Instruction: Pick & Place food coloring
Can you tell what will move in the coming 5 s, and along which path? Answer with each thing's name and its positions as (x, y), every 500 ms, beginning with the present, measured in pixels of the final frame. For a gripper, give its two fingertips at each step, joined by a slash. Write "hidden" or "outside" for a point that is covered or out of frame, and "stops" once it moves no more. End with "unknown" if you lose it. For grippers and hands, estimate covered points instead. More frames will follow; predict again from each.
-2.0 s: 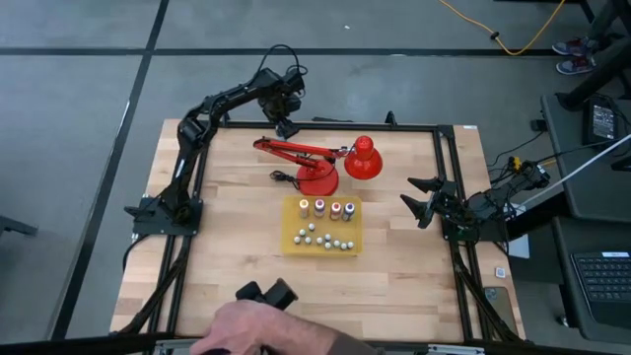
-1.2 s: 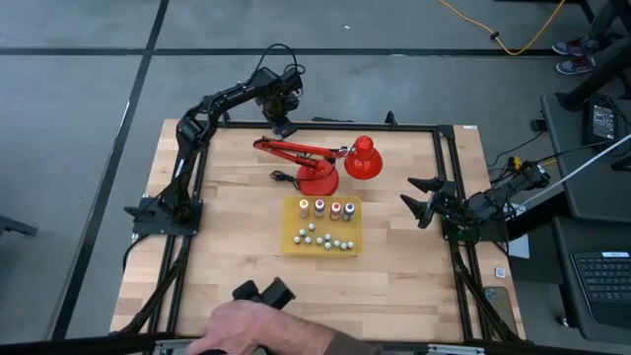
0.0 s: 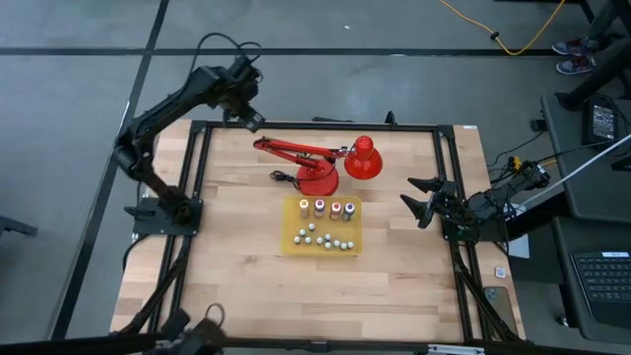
robot's left gripper: (243, 113)/(248, 118) (223, 135)/(228, 140) (225, 167)/(229, 172) (241, 184)/(245, 190) (274, 194)/(278, 200) (290, 199)/(294, 206) (292, 205)/(296, 211) (293, 204)/(297, 210) (293, 200)/(301, 213) (283, 191)/(295, 211) (267, 202)/(273, 222)

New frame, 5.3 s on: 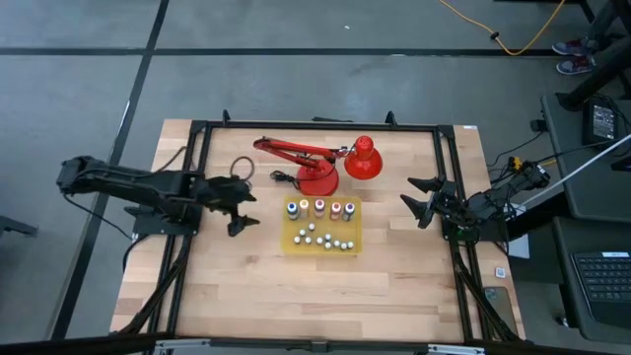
robot's left gripper: (258, 201)/(261, 221) (247, 181)/(254, 198) (244, 172)/(252, 188) (236, 160)/(247, 175) (221, 146)/(238, 162) (225, 150)/(241, 166) (239, 164)/(248, 184) stops

